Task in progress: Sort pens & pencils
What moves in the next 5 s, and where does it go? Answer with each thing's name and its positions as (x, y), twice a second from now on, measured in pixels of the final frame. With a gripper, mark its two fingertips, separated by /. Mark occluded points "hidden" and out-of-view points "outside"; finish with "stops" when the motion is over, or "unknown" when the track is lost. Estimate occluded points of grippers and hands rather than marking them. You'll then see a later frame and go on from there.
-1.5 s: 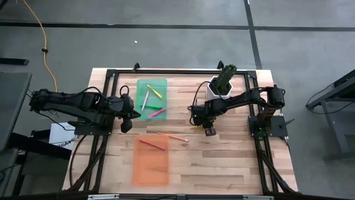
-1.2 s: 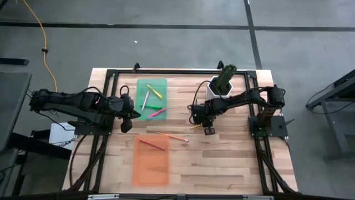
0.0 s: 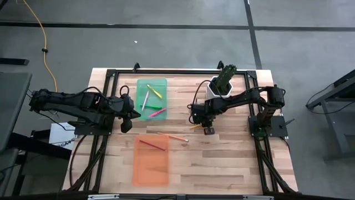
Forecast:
yellow pencil: (204, 123) (203, 123) (203, 123) (202, 123) (197, 123) (185, 122) (171, 121) (158, 118) (152, 114) stops
robot's left gripper: (140, 116)/(140, 116) (140, 116)/(140, 116) (140, 116)/(140, 116) (140, 116)/(140, 116) (140, 116)/(140, 116) (142, 115)/(142, 116) (134, 110)/(134, 110) (130, 107)/(129, 111) (138, 106)/(136, 112) (144, 106)/(142, 112) (149, 107)/(148, 113)
robot's right gripper: (203, 125)/(203, 123) (203, 125)/(203, 123) (203, 125)/(203, 123) (203, 124)/(203, 124) (198, 124)/(198, 124) (185, 122)/(185, 121) (172, 123)/(172, 123) (158, 119)/(158, 119) (152, 114)/(152, 114) stops

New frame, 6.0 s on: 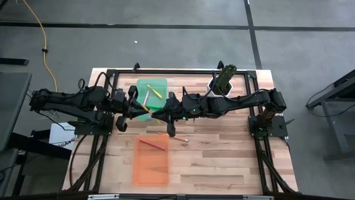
yellow pencil: (151, 114) (151, 114) (150, 115) (147, 121) (146, 129) (146, 137) (146, 144) (148, 146) (148, 146) (151, 147) (152, 147)
robot's left gripper: (150, 109)/(149, 111) (150, 110)/(149, 110) (150, 110)/(150, 111) (148, 119)/(148, 120) (146, 126)/(146, 127) (147, 139)/(147, 140) (149, 144)/(149, 145) (150, 145)/(150, 146) (151, 144)/(150, 146) (151, 143)/(150, 147) (156, 139)/(154, 143)
robot's right gripper: (152, 116)/(152, 116) (152, 115)/(152, 115) (151, 116)/(152, 112) (151, 117)/(152, 113) (155, 116)/(156, 113) (157, 117)/(158, 114) (159, 119)/(160, 116) (160, 120)/(161, 117) (160, 120)/(161, 117) (161, 120)/(161, 117) (169, 117)/(170, 114)

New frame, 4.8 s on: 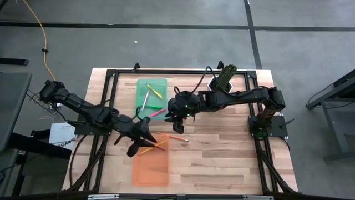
robot's left gripper: (157, 143)/(155, 147) (152, 122)/(151, 126) (145, 114)/(145, 118) (142, 114)/(142, 118) (137, 112)/(137, 116) stops
robot's right gripper: (165, 120)/(165, 117) (174, 111)/(175, 108) (175, 116)/(178, 113) (186, 114)/(188, 113) (189, 112)/(192, 111) (192, 113)/(195, 112) stops

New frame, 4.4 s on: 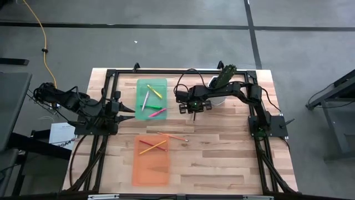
black pencil: (195, 109) (195, 109) (196, 109) (196, 109) (196, 109) (195, 109) (194, 109) (188, 105) (183, 101) (174, 93) (163, 92)
robot's right gripper: (193, 112)/(196, 112) (193, 111)/(196, 111) (193, 111)/(196, 110) (195, 112)/(198, 111) (194, 112)/(197, 112) (194, 112)/(196, 112) (194, 112)/(195, 112) (189, 107)/(189, 107) (183, 102)/(183, 102) (174, 94)/(175, 94) (163, 92)/(163, 92)

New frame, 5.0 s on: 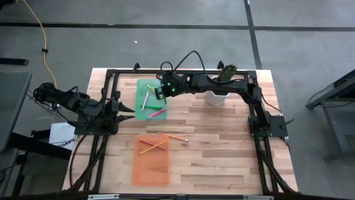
black pencil: (163, 92) (150, 96) (144, 109) (141, 115) (139, 117) (140, 118) (140, 118) (140, 118) (140, 118) (139, 123) (141, 128)
robot's left gripper: (135, 112)/(135, 116) (135, 113)/(135, 117) (136, 114)/(136, 118) (137, 114)/(137, 117) (139, 114)/(138, 117) (142, 117)/(141, 121) (141, 118)/(141, 119) (141, 118)/(141, 119) (141, 118)/(141, 119) (140, 123)/(140, 123) (140, 127)/(140, 127)
robot's right gripper: (163, 92)/(163, 92) (152, 101)/(152, 101) (148, 116)/(148, 116) (144, 121)/(144, 120) (142, 123)/(143, 122) (142, 123)/(143, 123) (142, 123)/(143, 123) (142, 124)/(143, 123) (142, 126)/(143, 121) (144, 119)/(146, 114) (151, 118)/(153, 113)

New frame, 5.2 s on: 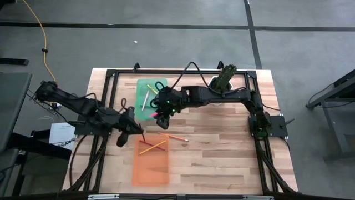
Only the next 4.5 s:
black pencil: (141, 131) (144, 143) (145, 151) (144, 155) (146, 158) (154, 161) (159, 163) stops
robot's left gripper: (143, 132)/(143, 133) (145, 142)/(145, 143) (146, 151)/(146, 152) (146, 153)/(146, 153) (145, 155)/(145, 156) (146, 154)/(146, 157) (151, 153)/(151, 156) (148, 135)/(147, 138) (139, 126)/(138, 129) (136, 126)/(136, 129)
robot's right gripper: (154, 118)/(156, 113) (166, 119)/(167, 113) (169, 120)/(169, 114) (169, 120)/(169, 115) (169, 121)/(169, 115) (169, 121)/(169, 115) (169, 120)/(170, 115) (172, 126)/(173, 121) (178, 143)/(179, 138) (179, 143)/(181, 139)

